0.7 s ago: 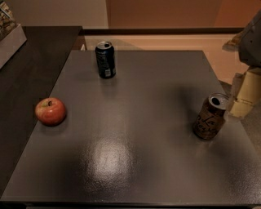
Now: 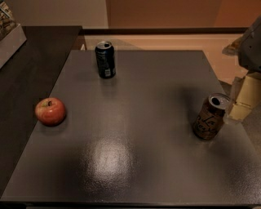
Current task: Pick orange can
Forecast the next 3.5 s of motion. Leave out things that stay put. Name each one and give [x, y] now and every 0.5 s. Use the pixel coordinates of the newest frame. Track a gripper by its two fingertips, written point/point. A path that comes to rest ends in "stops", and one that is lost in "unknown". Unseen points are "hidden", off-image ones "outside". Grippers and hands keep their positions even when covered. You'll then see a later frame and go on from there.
orange LaCroix can: [211, 117] [211, 117] [211, 116] [211, 114] [209, 108] [207, 100] [204, 87] [202, 71]
robot gripper: [227, 121]/[223, 51] [223, 130]/[221, 66] [217, 130]/[217, 79] [210, 127]/[211, 93] [206, 120]/[208, 92] [203, 110]/[205, 83] [200, 96]/[203, 70] [198, 79]/[201, 53]

